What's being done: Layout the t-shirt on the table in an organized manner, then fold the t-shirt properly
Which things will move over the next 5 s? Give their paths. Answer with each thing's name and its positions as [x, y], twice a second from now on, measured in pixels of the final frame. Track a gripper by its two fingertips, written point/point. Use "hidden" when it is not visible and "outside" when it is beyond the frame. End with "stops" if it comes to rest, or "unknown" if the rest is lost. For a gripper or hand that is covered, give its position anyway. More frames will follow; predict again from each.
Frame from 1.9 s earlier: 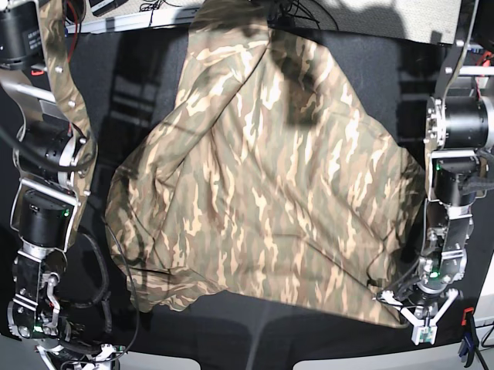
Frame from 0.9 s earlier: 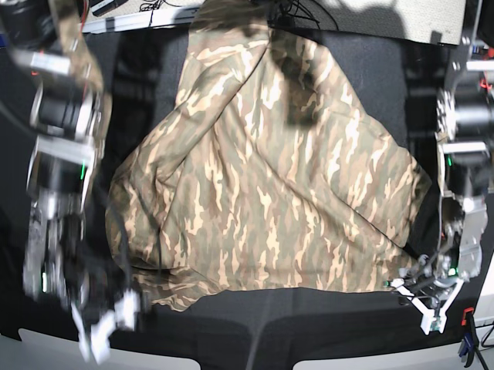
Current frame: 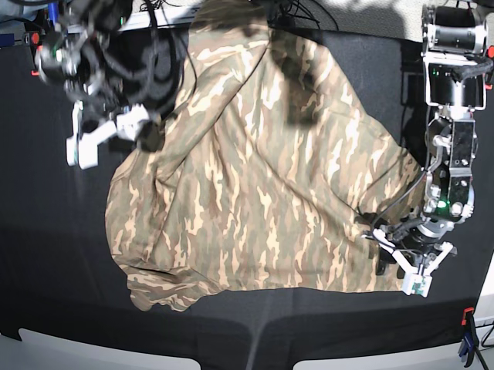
camouflage t-shirt: [255, 183] [255, 183] [255, 183] [246, 180] [225, 177] [210, 179] [194, 178] [194, 178] [194, 178] [191, 181] [183, 188]
robot's left gripper: [394, 275]/[378, 271] [394, 276]/[378, 272] [394, 277]/[377, 273] [390, 271]/[373, 269] [385, 245]/[369, 243] [380, 227]/[364, 225] [338, 181]/[326, 172] [336, 159]/[323, 143] [309, 137]/[299, 121] [303, 155]/[303, 154] [267, 216]/[266, 216]
robot's right gripper: [155, 148]/[133, 147] [173, 136]/[155, 132] [166, 142]/[165, 142] [109, 140]/[108, 140] [42, 192]/[41, 192] [36, 161]/[35, 161] [20, 186]/[4, 185] [19, 197]/[3, 195] [20, 198]/[4, 197] stops

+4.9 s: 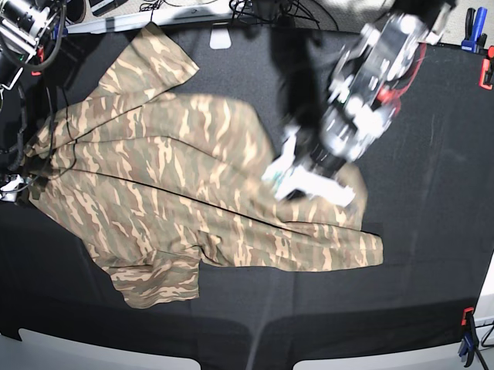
camouflage t-shirt: [185, 187] [175, 192] [173, 193] [172, 193] [172, 198] stops
robot's left gripper: [285, 198]/[285, 197] [248, 226]/[247, 225] [234, 215]/[225, 205] [284, 230]/[275, 220] [282, 304]/[272, 293] [279, 290]/[269, 280] [257, 237]/[254, 226] [284, 239]/[282, 228] [275, 245]/[273, 234] [279, 237]/[276, 227] [280, 246]/[279, 241]

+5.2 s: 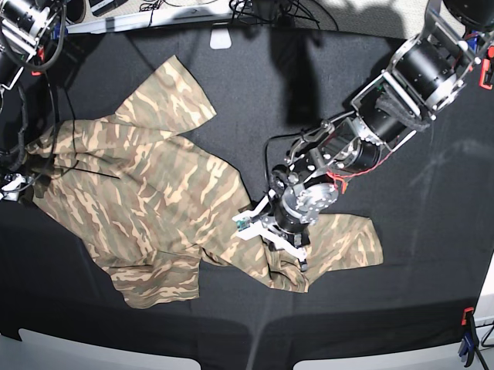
camouflage t-shirt: [171, 201] [172, 201] [176, 201] [189, 197] [197, 194] stops
robot's left gripper: [280, 247]/[279, 243] [307, 251]/[306, 251] [308, 224]/[308, 223] [344, 148]/[344, 148] [340, 135]/[339, 134] stops
robot's right gripper: [28, 199]/[12, 196] [29, 200]/[14, 199] [31, 203]/[16, 201] [36, 196]/[20, 195] [70, 194]/[53, 203] [141, 113]/[121, 128] [190, 108]/[184, 127] [190, 123]/[185, 141] [191, 128]/[187, 146] [173, 128]/[171, 139] [180, 138]/[180, 138]

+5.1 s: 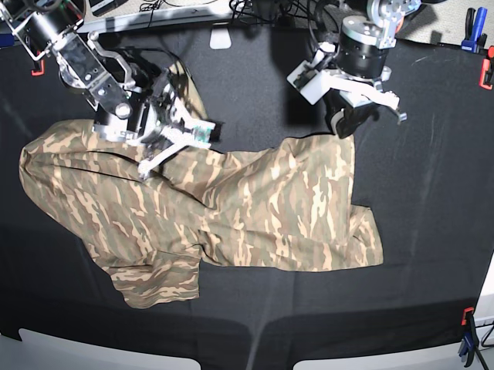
camouflage t-shirt: [197, 194] [198, 192] [201, 186] [201, 178] [202, 169] [207, 160] [211, 148] [214, 144] [214, 149] [215, 160] [218, 178]
robot's left gripper: [339, 136]/[339, 135] [354, 128]/[353, 127] [354, 87]/[353, 86] [360, 73]/[360, 73] [368, 65]/[367, 64] [402, 52]/[401, 52] [403, 23]/[402, 22] [406, 8]/[406, 7] [397, 61]/[397, 60] [361, 121]/[360, 120] [366, 156]/[366, 155]
robot's right gripper: [175, 141]/[175, 141] [138, 123]/[138, 123] [124, 74]/[123, 74] [75, 46]/[75, 46] [71, 40]/[71, 40] [61, 43]/[61, 43] outside outside [72, 73]/[72, 73] [63, 145]/[62, 145] [60, 232]/[60, 232]

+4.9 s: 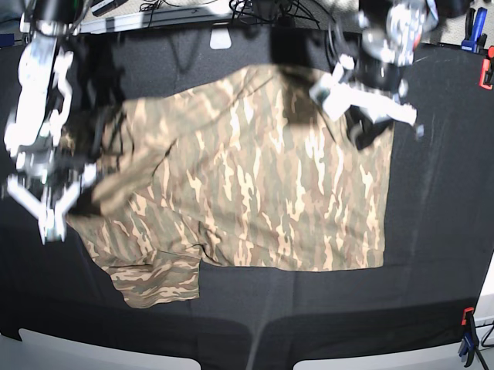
camouflage t-shirt: [218, 177] [219, 182] [220, 187] stops
robot's left gripper: [360, 150]/[359, 149] [378, 165]/[377, 164] [393, 184]/[393, 183] [392, 176]/[389, 174] [414, 174]/[396, 163] [402, 175]/[379, 163] [411, 148]/[390, 139] [406, 119]/[393, 120] [391, 116]/[381, 116] [389, 112]/[376, 111] [390, 105]/[383, 105]
robot's right gripper: [61, 216]/[61, 216] [83, 246]/[83, 246] [84, 266]/[84, 266] [86, 256]/[72, 258] [96, 274]/[77, 277] [72, 218]/[56, 217] [57, 184]/[41, 184] [49, 166]/[32, 167] stops

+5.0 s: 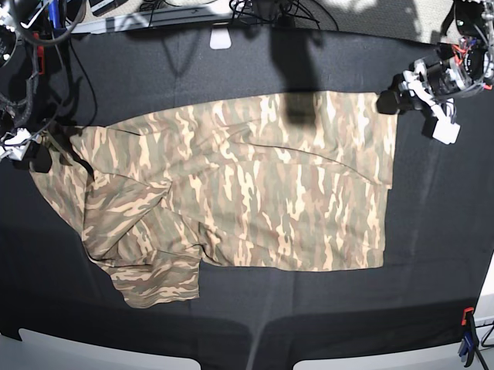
camouflage t-shirt: [220, 189] [220, 189] [223, 188] [225, 187] [225, 187] [224, 187] [224, 185] [224, 181] [224, 177] [226, 169] [229, 153]
robot's left gripper: [390, 105]/[383, 105] [388, 104]/[379, 104] [393, 108]/[392, 108] [392, 109]/[392, 109] [392, 109]/[391, 109] [392, 108]/[391, 108] [397, 104]/[396, 104] [410, 103]/[409, 103] [410, 90]/[409, 90] [423, 65]/[423, 65] [428, 53]/[428, 53]
robot's right gripper: [49, 167]/[32, 168] [49, 167]/[32, 168] [48, 166]/[30, 166] [81, 155]/[62, 160] [95, 154]/[75, 163] [82, 142]/[81, 143] [60, 147]/[59, 147] [41, 144]/[40, 145] [36, 124]/[35, 124] [40, 99]/[40, 100] [41, 83]/[40, 84]

